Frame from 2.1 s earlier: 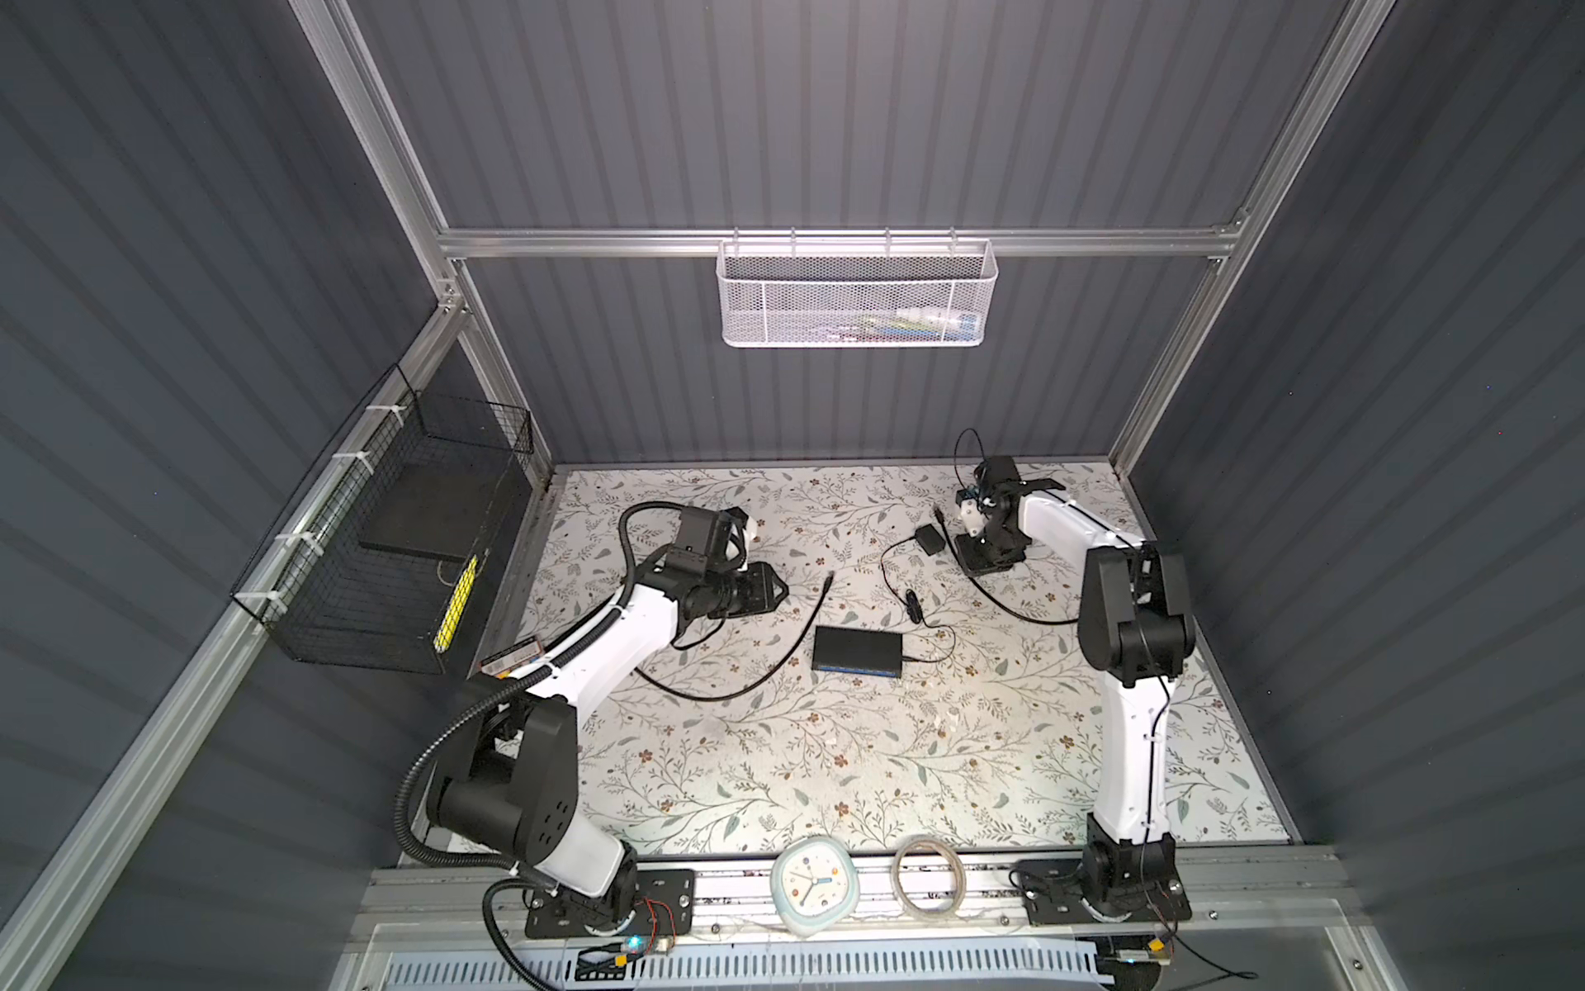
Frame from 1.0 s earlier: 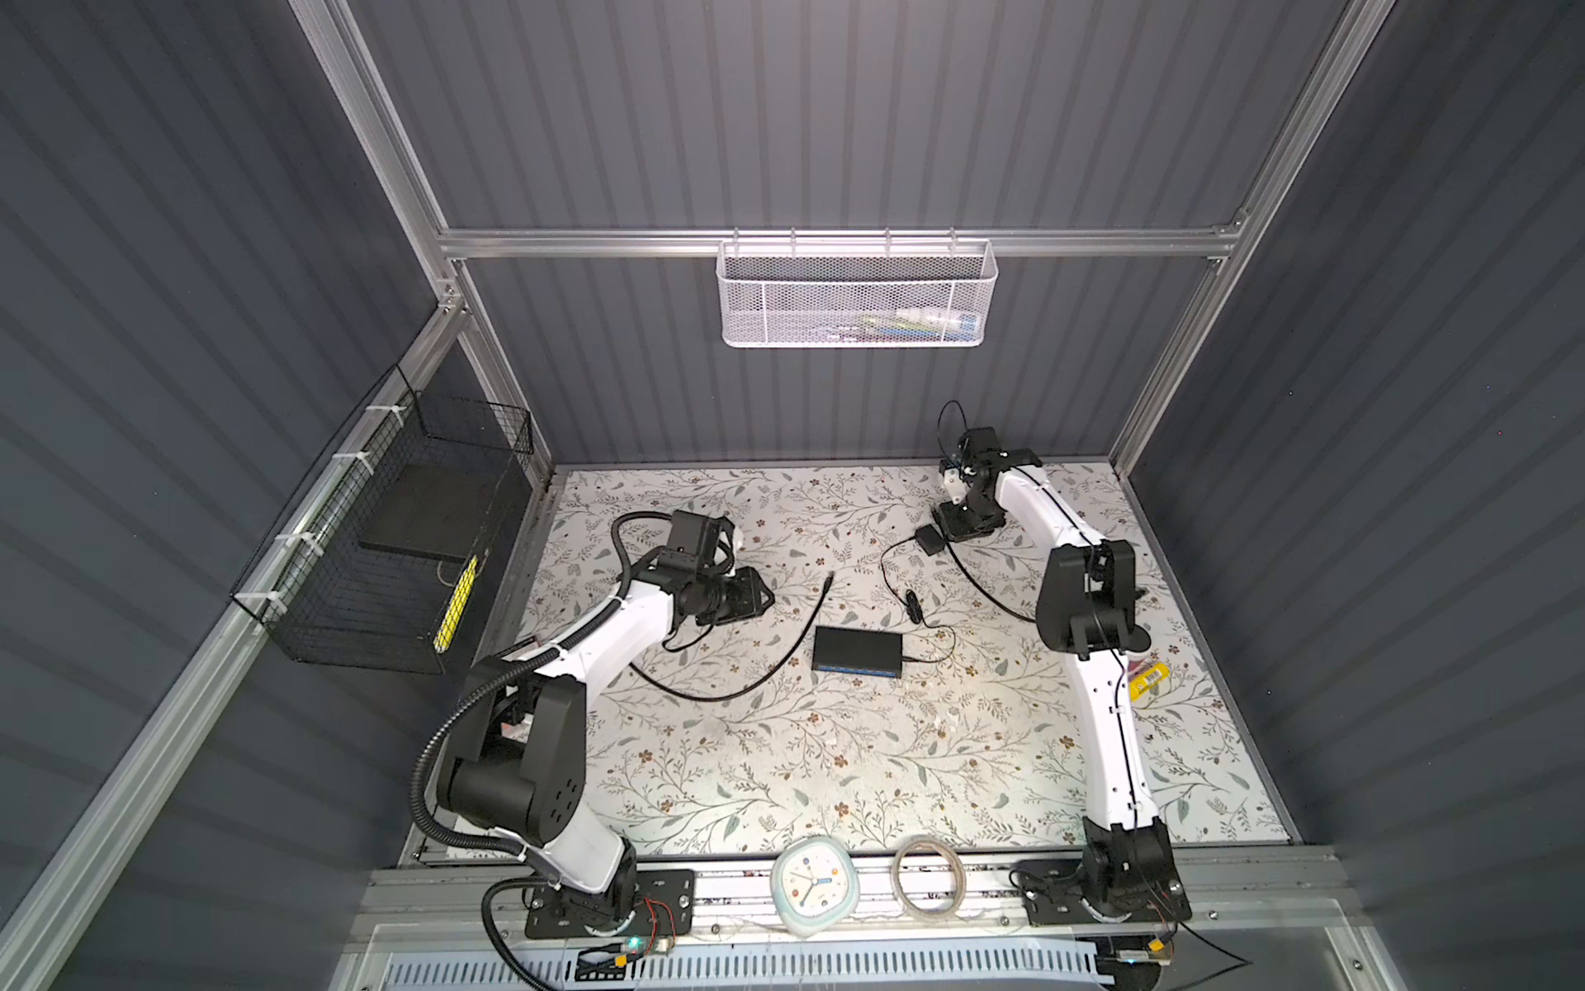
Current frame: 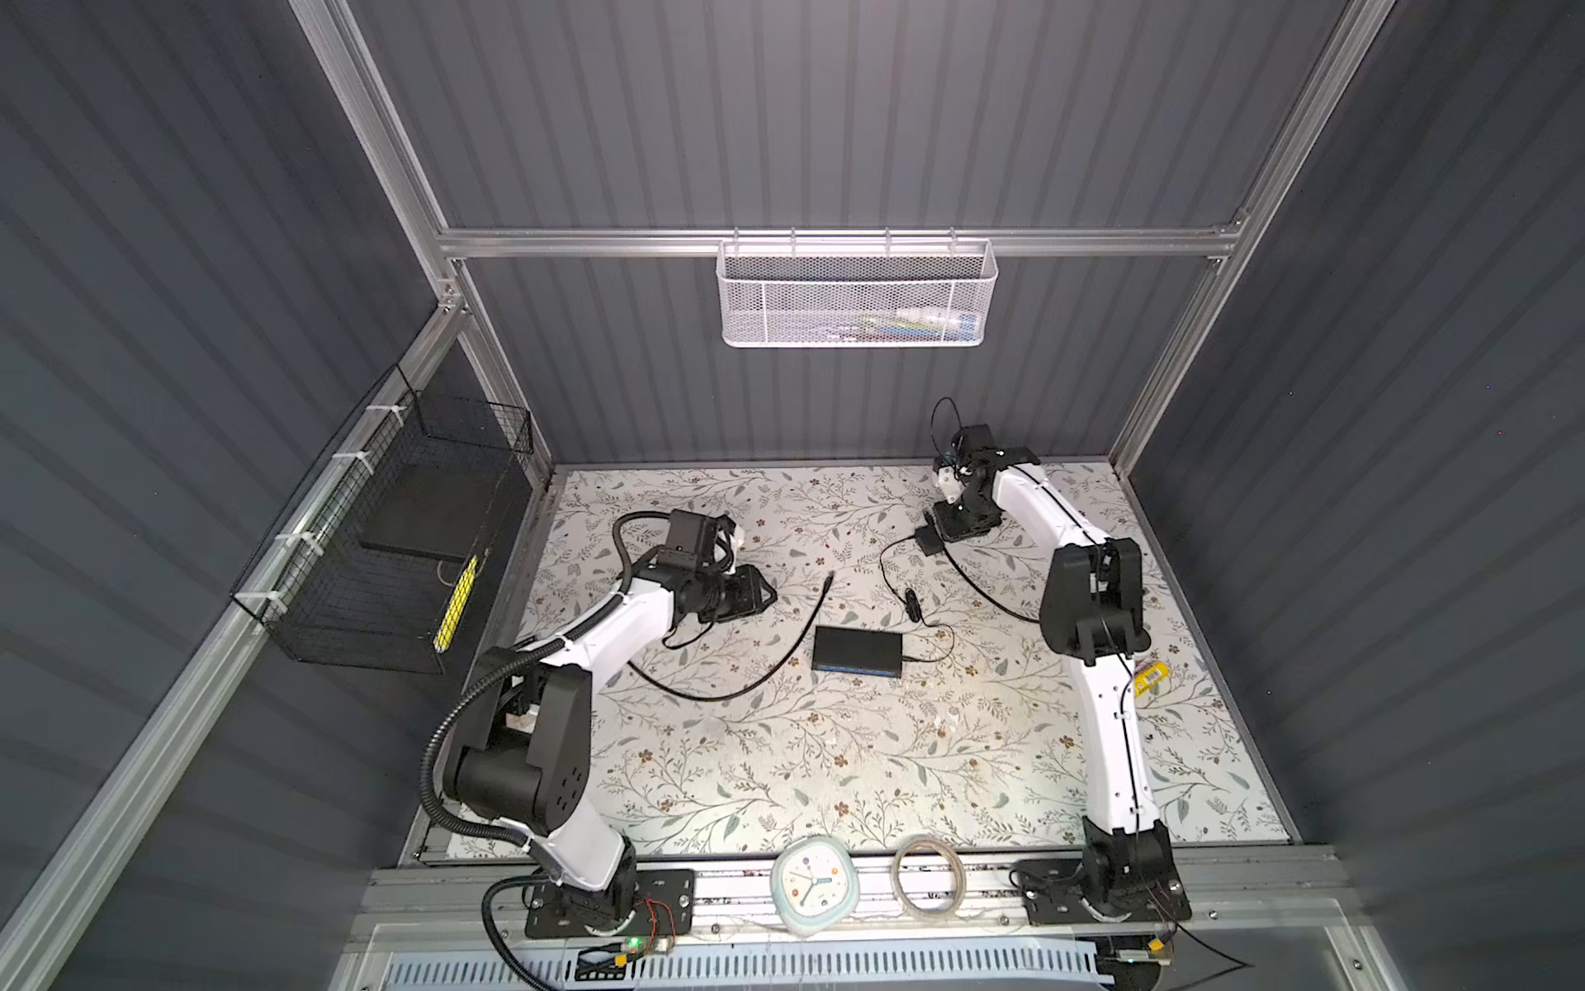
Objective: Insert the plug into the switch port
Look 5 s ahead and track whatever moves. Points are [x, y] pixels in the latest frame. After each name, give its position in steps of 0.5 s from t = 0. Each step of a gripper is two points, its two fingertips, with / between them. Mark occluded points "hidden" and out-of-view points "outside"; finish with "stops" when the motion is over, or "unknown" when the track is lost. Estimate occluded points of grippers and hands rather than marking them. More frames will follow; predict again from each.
black ethernet cable with plug: [998, 602] [998, 602] [998, 604] [996, 613] [996, 617] [995, 617] [992, 626] [982, 661] [954, 697] [945, 707] [944, 709]
robot's left gripper: [756, 601]/[773, 596] [757, 601]/[774, 596] [756, 605]/[773, 600] [755, 609]/[773, 604] [763, 599]/[780, 594] [760, 597]/[777, 592] [756, 600]/[773, 595] [776, 591]/[791, 586] [804, 586]/[815, 582] [821, 595]/[832, 592] [825, 593]/[830, 591]
robot's right gripper: [942, 539]/[955, 536] [944, 554]/[956, 551] [948, 550]/[950, 550] [949, 557]/[949, 557] [952, 585]/[952, 585] [932, 568]/[944, 563] [937, 570]/[938, 570] [904, 594]/[904, 594] [869, 639]/[869, 639] [857, 646]/[858, 645] [855, 648]/[856, 648]

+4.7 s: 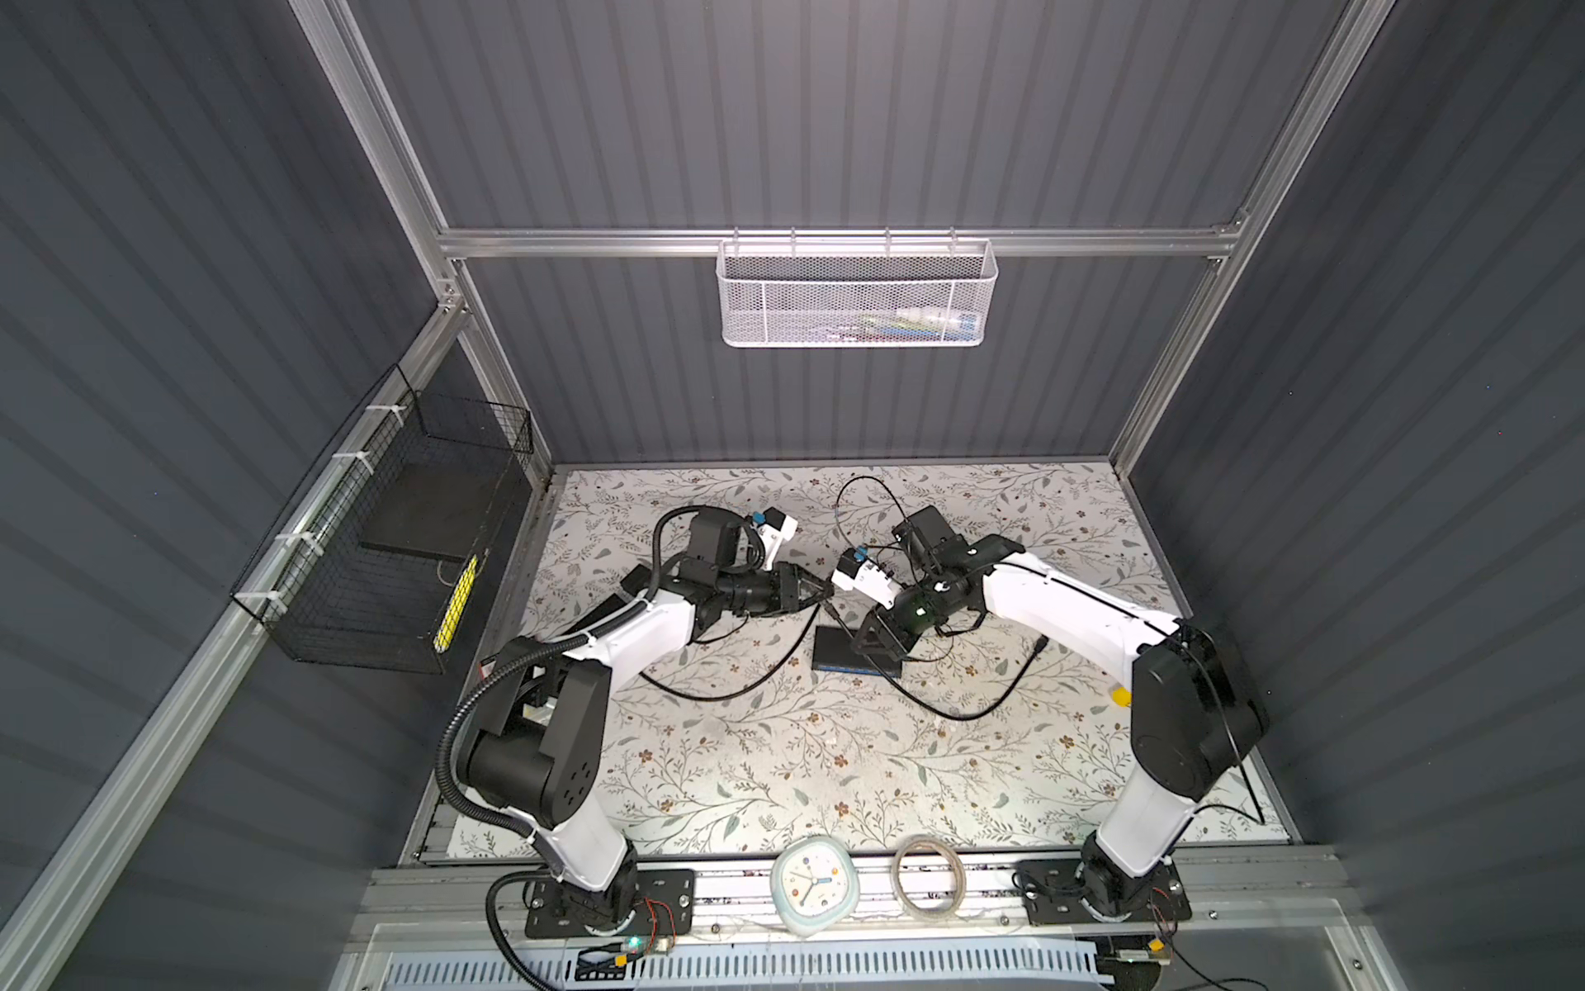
black ethernet cable with plug: [944, 709] [944, 709] [943, 709] [939, 711] [941, 714] [955, 727] [968, 741] [984, 751] [986, 751] [986, 745] [982, 738]
robot's left gripper: [823, 593]/[832, 591] [828, 592]/[829, 591] [828, 590]/[830, 589] [828, 594]/[829, 593] [827, 596]/[829, 595] [802, 580]/[813, 577] [840, 569]/[850, 568] [854, 600]/[864, 599] [849, 620]/[859, 619] [836, 632]/[846, 631] [831, 603]/[840, 601]
robot's right gripper: [855, 648]/[856, 648] [856, 648]/[856, 647] [861, 640]/[868, 633] [839, 640]/[845, 632] [837, 635]/[840, 631] [851, 651]/[851, 650] [877, 696]/[878, 696] [884, 693]/[884, 692] [885, 686]/[886, 685] stops

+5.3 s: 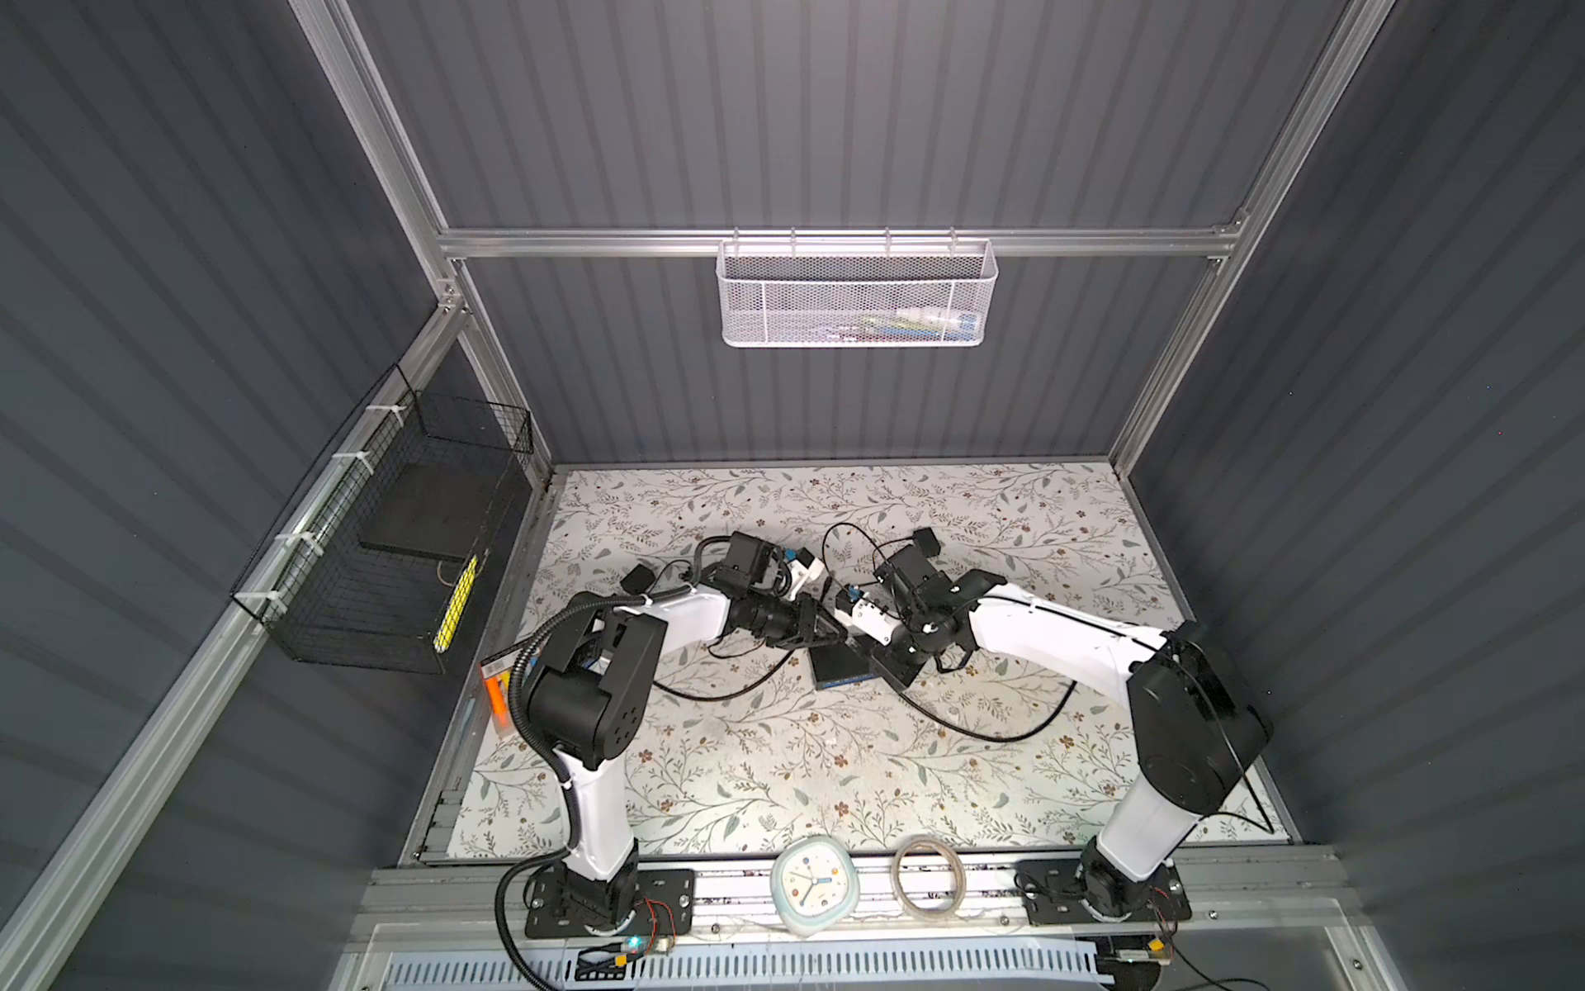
robot's left gripper: [837, 636]/[845, 633] [838, 635]/[846, 632] [843, 627]/[849, 624] [843, 632]/[847, 631] [844, 631]/[845, 630] [845, 629]/[846, 629] [845, 628]/[846, 627] [846, 628]/[847, 628] [846, 628]/[847, 628] [840, 626]/[844, 624] [832, 600]/[840, 598]
robot's right gripper: [874, 671]/[875, 670] [867, 669]/[868, 668] [866, 670]/[866, 669] [861, 664]/[861, 663] [858, 663]/[864, 657] [853, 657]/[860, 648] [845, 647]/[850, 642] [849, 651]/[856, 644] [851, 648]/[856, 643] [854, 650]/[857, 647] [877, 699]/[880, 696]

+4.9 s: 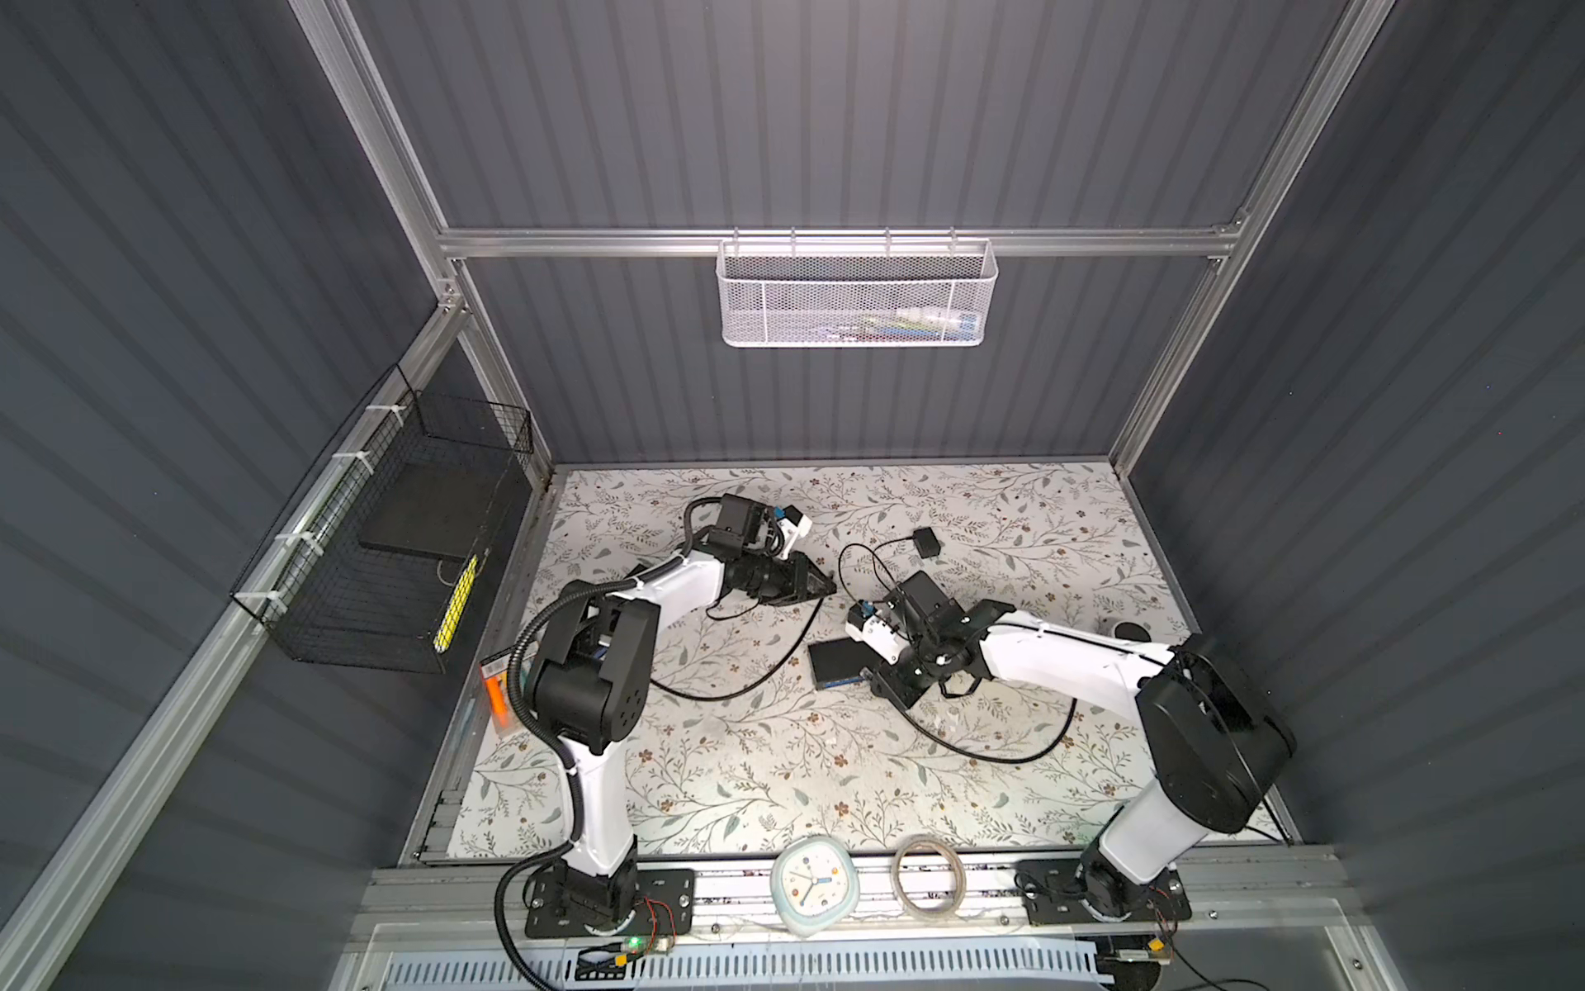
robot's left gripper: [830, 592]/[836, 590] [836, 624]/[845, 622] [835, 631]/[845, 629] [840, 636]/[850, 635] [838, 643]/[848, 642] [841, 644]/[850, 642] [848, 643]/[857, 642] stops

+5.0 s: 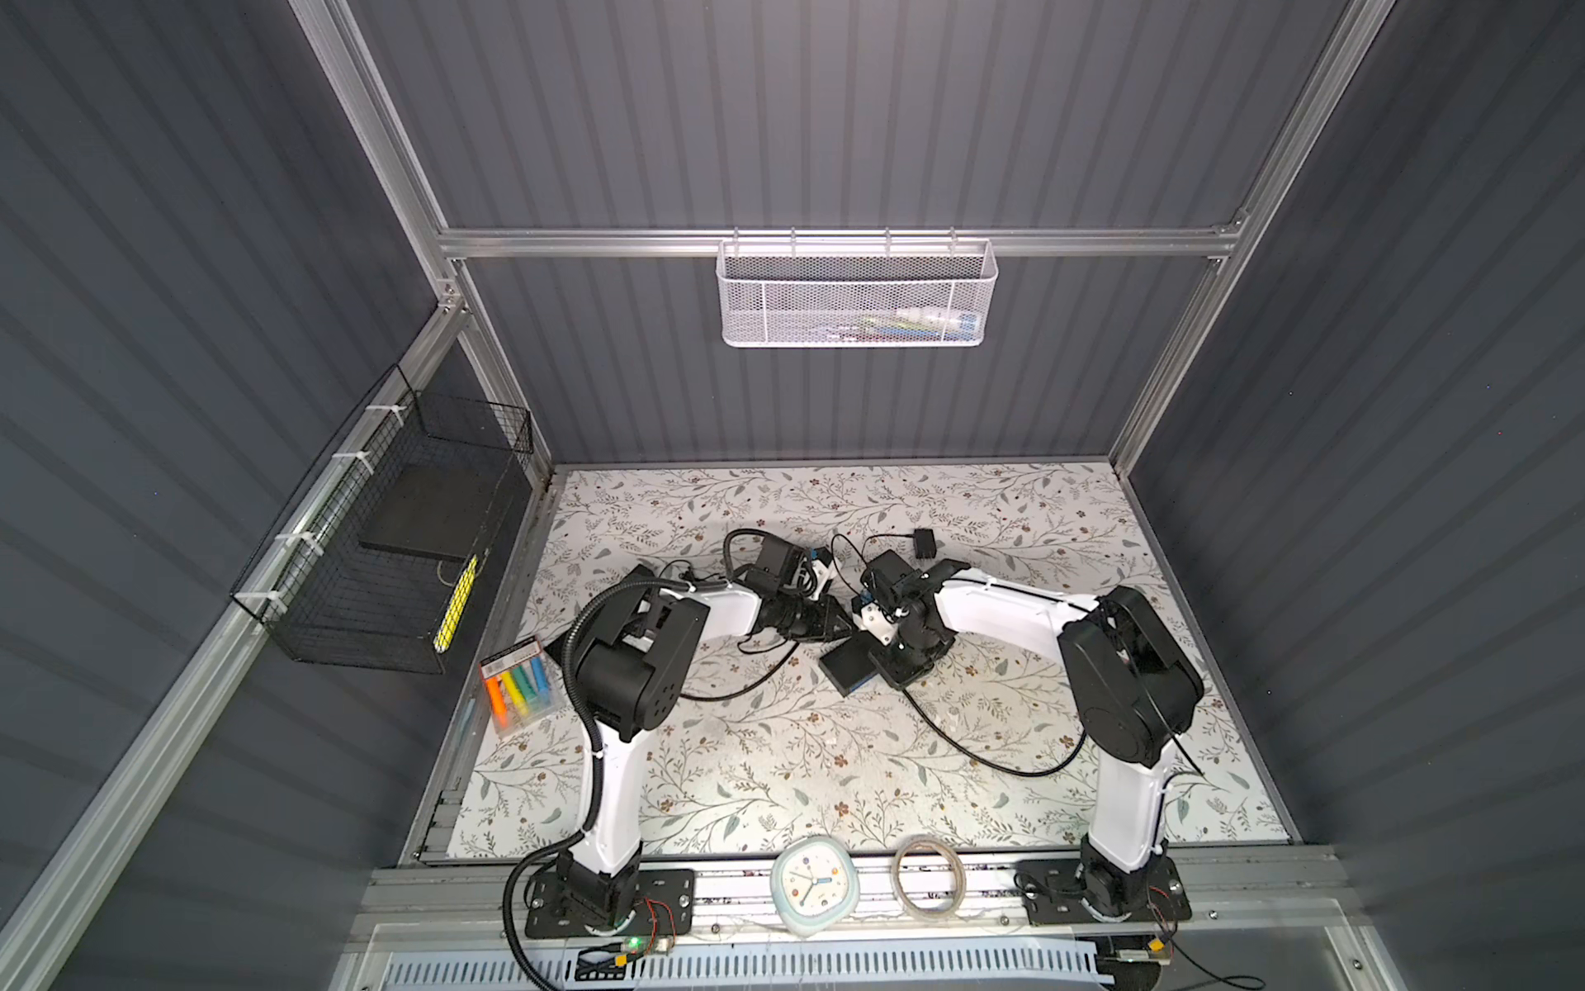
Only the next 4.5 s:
robot's left gripper: [852, 634]/[860, 634] [853, 635]/[860, 634] [856, 632]/[862, 632] [836, 629]/[845, 628] [827, 620]/[844, 617] [813, 602]/[848, 596] [696, 528]/[755, 524] [575, 609]/[635, 590] [583, 615]/[638, 598] [612, 600]/[665, 594]
robot's right gripper: [891, 681]/[895, 678] [891, 681]/[895, 678] [891, 676]/[895, 673] [883, 671]/[887, 668] [874, 666]/[882, 661] [873, 670]/[900, 652] [927, 593]/[983, 574] [1065, 603]/[1133, 619] [1054, 604]/[1116, 620] [1041, 585]/[1101, 596]

